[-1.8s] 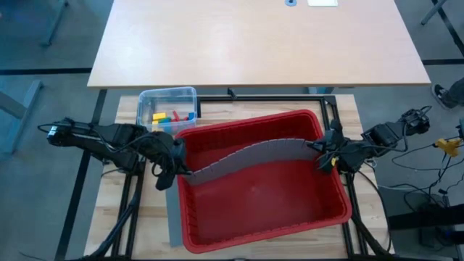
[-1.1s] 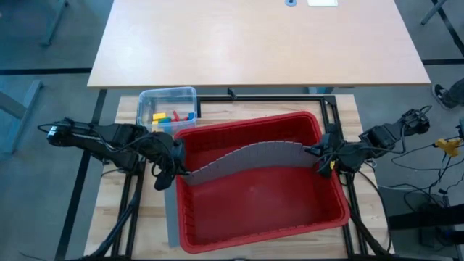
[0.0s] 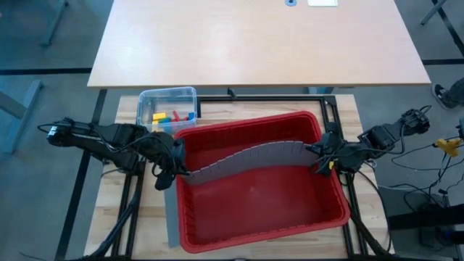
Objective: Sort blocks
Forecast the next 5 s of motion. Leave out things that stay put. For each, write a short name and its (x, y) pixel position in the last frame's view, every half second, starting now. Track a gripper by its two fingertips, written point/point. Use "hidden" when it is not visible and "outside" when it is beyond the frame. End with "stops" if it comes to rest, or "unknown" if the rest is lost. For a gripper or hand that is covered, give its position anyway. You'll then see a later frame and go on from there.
long gray slotted divider: (252, 158) (252, 158) (252, 160) (253, 163) (254, 164) stops
robot's left gripper: (189, 174)/(189, 174) (189, 174)/(189, 174) (190, 174)/(190, 174) (190, 174)/(190, 174) (188, 175)/(188, 176) (187, 173)/(185, 180) (195, 169)/(193, 177) (195, 154)/(194, 161) (195, 151)/(194, 157) (187, 149)/(187, 154) (176, 151)/(176, 154)
robot's right gripper: (307, 148)/(307, 148) (306, 149)/(306, 149) (310, 151)/(310, 151) (313, 150)/(313, 150) (314, 151)/(314, 151) (312, 154)/(314, 146) (306, 142)/(309, 133) (322, 122)/(324, 116) (329, 119)/(330, 115) (334, 121)/(335, 117) (332, 122)/(333, 119)

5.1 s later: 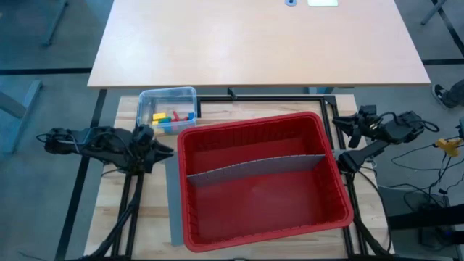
red plastic bin: (262, 181) (262, 181) (262, 181) (263, 180) (264, 180) (264, 180) (264, 180) (264, 180) (266, 179) (270, 179) (273, 180)
long gray slotted divider: (256, 167) (256, 167) (257, 167) (257, 167) (257, 167) (257, 167) (257, 167) (258, 166) (260, 166) (263, 166) (266, 166)
robot's left gripper: (173, 151)/(174, 155) (176, 155)/(177, 158) (178, 155)/(179, 158) (180, 155)/(181, 158) (180, 150)/(181, 153) (179, 141)/(181, 144) (180, 148)/(181, 150) (182, 148)/(184, 151) (184, 150)/(185, 151) (190, 160)/(190, 160) (188, 153)/(188, 153)
robot's right gripper: (332, 122)/(333, 120) (333, 119)/(333, 119) (333, 123)/(333, 123) (329, 131)/(330, 130) (326, 134)/(328, 132) (326, 139)/(327, 137) (327, 140)/(328, 138) (327, 140)/(329, 138) (328, 139)/(329, 137) (329, 130)/(329, 130) (330, 127)/(330, 127)

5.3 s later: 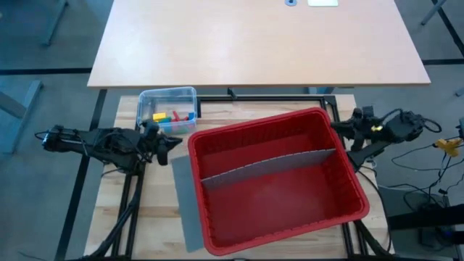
robot's left gripper: (183, 140)/(183, 140) (180, 127)/(180, 127) (190, 133)/(190, 133) (179, 155)/(179, 155) (174, 162)/(174, 162) (180, 170)/(180, 170) (185, 172)/(185, 172) (179, 184)/(179, 184) (167, 187)/(167, 187) (178, 175)/(178, 175) (187, 188)/(187, 188)
robot's right gripper: (330, 126)/(330, 126) (319, 161)/(319, 161) (321, 157)/(321, 157) (328, 135)/(328, 135) (327, 133)/(327, 133) (325, 133)/(325, 133) (325, 132)/(325, 132) stops

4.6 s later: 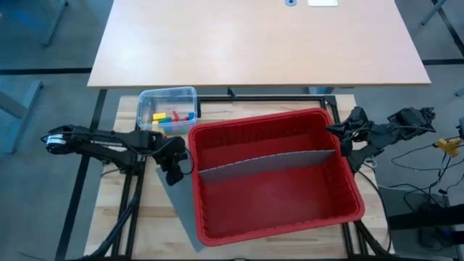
short gray divider sheet: (194, 202) (194, 202) (195, 204) (191, 210) (189, 210) (189, 210) (188, 210) (187, 205) (187, 199) stops
robot's left gripper: (181, 178)/(181, 178) (187, 187)/(187, 187) (190, 199)/(190, 199) (168, 199)/(168, 199) (185, 194)/(185, 195) (189, 215)/(189, 215) (172, 219)/(172, 219) (169, 214)/(169, 214) (167, 200)/(167, 200) (175, 190)/(175, 190) (187, 202)/(187, 202)

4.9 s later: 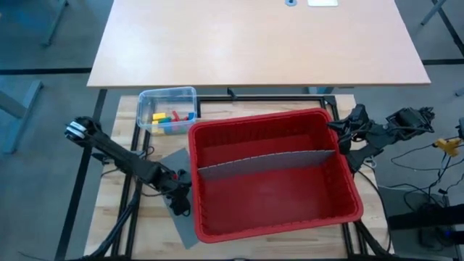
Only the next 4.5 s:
short gray divider sheet: (186, 197) (186, 203) (185, 199) (183, 194) (181, 190) (181, 190) (181, 191) (175, 193) (171, 192) (170, 191)
robot's left gripper: (184, 199)/(184, 199) (184, 213)/(184, 213) (170, 210)/(170, 210) (165, 201)/(165, 201) (165, 185)/(165, 185) (177, 195)/(177, 195) (183, 210)/(183, 210) (176, 212)/(176, 212) (163, 209)/(163, 209) (174, 199)/(174, 199)
robot's right gripper: (327, 125)/(327, 125) (327, 124)/(327, 124) (328, 124)/(328, 124) (328, 124)/(328, 124) (328, 124)/(328, 124) (328, 124)/(328, 124) (331, 125)/(331, 125) (328, 140)/(328, 140) (328, 140)/(328, 140) (331, 129)/(331, 129)

